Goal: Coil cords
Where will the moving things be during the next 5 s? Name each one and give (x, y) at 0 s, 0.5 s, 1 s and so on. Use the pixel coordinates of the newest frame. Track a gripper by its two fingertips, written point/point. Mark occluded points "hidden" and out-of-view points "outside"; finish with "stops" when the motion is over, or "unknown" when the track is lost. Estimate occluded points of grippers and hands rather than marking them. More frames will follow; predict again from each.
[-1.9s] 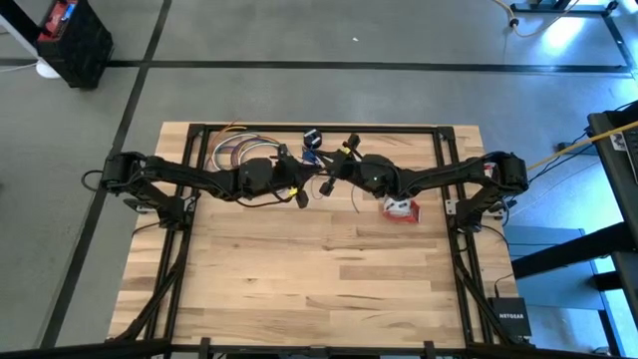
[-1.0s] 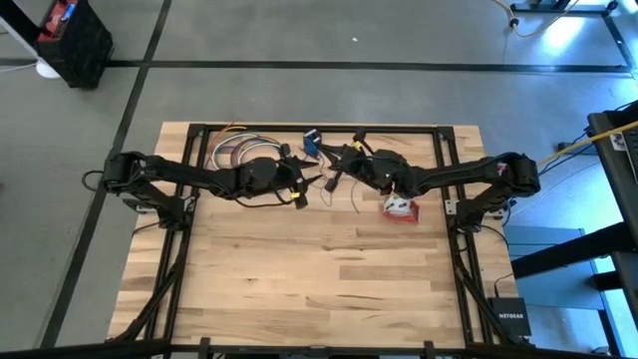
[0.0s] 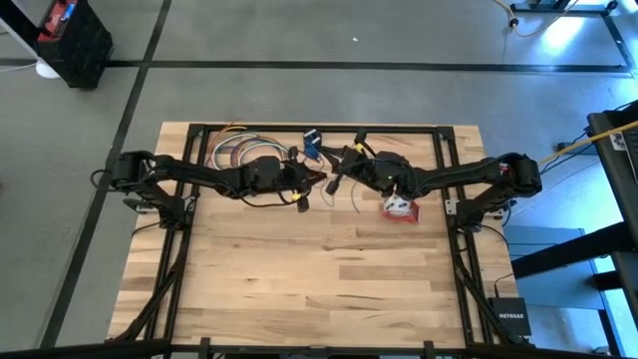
thin white cord with blue connector: (318, 166) (318, 171) (322, 178) (323, 179) (322, 178) (320, 180) (319, 183) (320, 184) (321, 186) (323, 189) (325, 190)
robot's left gripper: (327, 177)/(327, 178) (322, 166)/(322, 166) (313, 164)/(313, 165) (314, 169)/(314, 170) (311, 175)/(312, 176) (311, 175)/(312, 184) (313, 182)/(313, 184) (314, 183)/(314, 183) (314, 182)/(314, 182) (316, 188)/(316, 188) (317, 189)/(317, 189)
robot's right gripper: (317, 147)/(317, 146) (319, 159)/(319, 159) (332, 172)/(332, 172) (331, 169)/(331, 169) (329, 165)/(329, 165) (323, 169)/(323, 169) (319, 174)/(319, 174) (319, 178)/(320, 173) (336, 181)/(338, 173) (333, 182)/(333, 174) (330, 184)/(331, 177)

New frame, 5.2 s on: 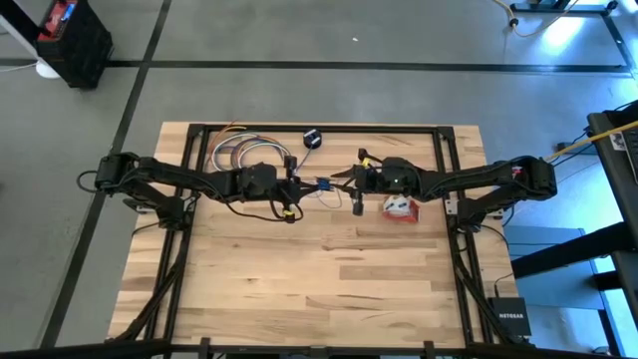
thin white cord with blue connector: (325, 190) (326, 190) (329, 184) (333, 174) (338, 165) (338, 165) (337, 164) (336, 164) (341, 167) (346, 170) (352, 175)
robot's left gripper: (318, 189)/(318, 189) (319, 188)/(319, 189) (316, 177)/(317, 186) (316, 176)/(318, 186) (332, 180)/(334, 190) (333, 195)/(335, 205) (336, 189)/(339, 197) (337, 186)/(337, 186) (315, 178)/(315, 178) (303, 179)/(304, 180) (295, 186)/(296, 191)
robot's right gripper: (330, 184)/(331, 177) (331, 180)/(331, 179) (333, 170)/(334, 170) (349, 149)/(349, 149) (345, 147)/(345, 147) (345, 147)/(345, 147) (344, 148)/(345, 148) (343, 150)/(344, 150) (356, 161)/(356, 161) (361, 166)/(361, 165) (366, 167)/(366, 166)

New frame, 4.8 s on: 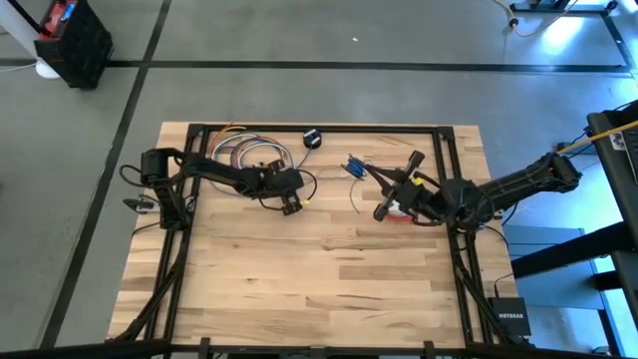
thin white cord with blue connector: (349, 172) (355, 180) (345, 178) (338, 181) (336, 182) (335, 185) (330, 185) (330, 182) stops
robot's left gripper: (296, 186)/(296, 187) (297, 183)/(299, 192) (330, 189)/(332, 201) (334, 186)/(337, 197) (336, 190)/(337, 193) (333, 180)/(333, 180) (311, 165)/(311, 166) (313, 178)/(313, 179) (319, 170)/(322, 178) stops
robot's right gripper: (365, 168)/(365, 168) (366, 167)/(366, 167) (350, 163)/(350, 163) (341, 168)/(341, 168) (340, 171)/(340, 170) (338, 174)/(338, 174) (340, 177)/(340, 176) (339, 168)/(340, 168) stops

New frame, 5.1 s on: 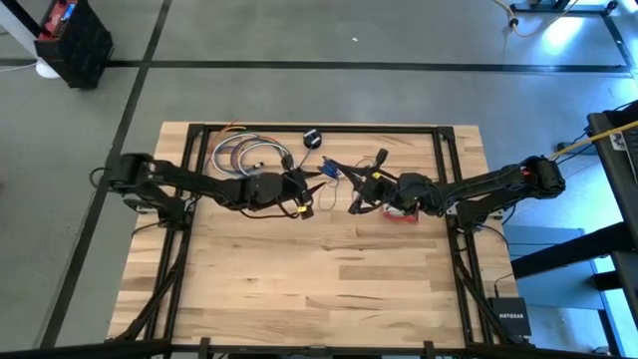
thin white cord with blue connector: (330, 179) (330, 179) (331, 178) (328, 176) (324, 171) (319, 167) (316, 165) (317, 162) (319, 160) (322, 162) (324, 163)
robot's left gripper: (322, 175)/(325, 183) (330, 181)/(332, 188) (341, 178)/(343, 185) (333, 163)/(333, 163) (304, 144)/(304, 145) (315, 158)/(316, 159) (324, 170)/(324, 170) (327, 177)/(327, 179) (327, 172)/(327, 173) (325, 166)/(326, 166) (308, 146)/(308, 146)
robot's right gripper: (339, 166)/(339, 166) (339, 165)/(339, 164) (339, 165)/(339, 165) (339, 166)/(339, 166) (340, 162)/(340, 161) (329, 156)/(329, 156) (322, 152)/(322, 152) (321, 147)/(321, 147) (326, 144)/(326, 144) (330, 151)/(330, 151) (336, 163)/(336, 163)

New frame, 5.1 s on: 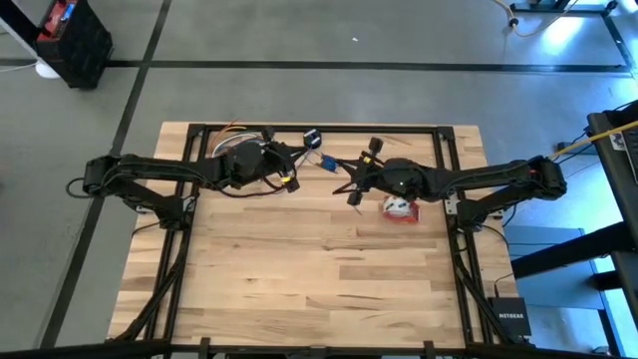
thin white cord with blue connector: (324, 164) (333, 170) (333, 168) (333, 168) (333, 167) (335, 162) (338, 155) (338, 154) (336, 154) stops
robot's left gripper: (307, 146)/(307, 146) (312, 159)/(312, 160) (320, 176)/(321, 182) (332, 171)/(335, 180) (338, 172)/(341, 181) (333, 177)/(333, 178) (316, 187)/(316, 187) (313, 181)/(315, 190) (337, 164)/(339, 174) (331, 163)/(333, 172) (329, 151)/(331, 159)
robot's right gripper: (337, 163)/(337, 163) (339, 155)/(339, 154) (341, 151)/(341, 151) (341, 151)/(341, 151) (341, 152)/(341, 152) (341, 151)/(341, 151) (352, 140)/(352, 140) (350, 143)/(350, 143) (344, 145)/(345, 145) stops

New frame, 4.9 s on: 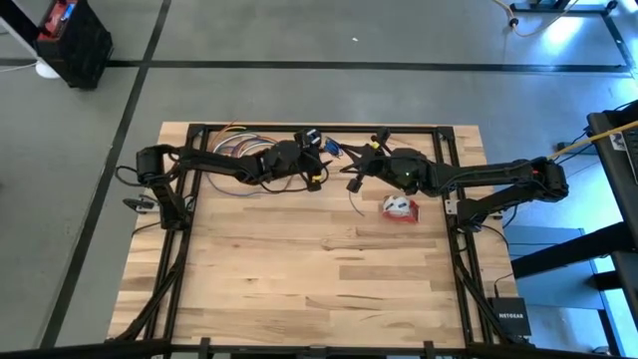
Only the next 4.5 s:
thin white cord with blue connector: (333, 154) (333, 155) (332, 155) (330, 158) (329, 161) (327, 163) (325, 161) stops
robot's left gripper: (329, 152)/(331, 160) (328, 158)/(329, 166) (332, 156)/(334, 163) (333, 158)/(333, 159) (322, 145)/(322, 145) (314, 145)/(314, 145) (324, 156)/(324, 156) (331, 169)/(331, 169) (313, 159)/(315, 165) (311, 150)/(313, 160)

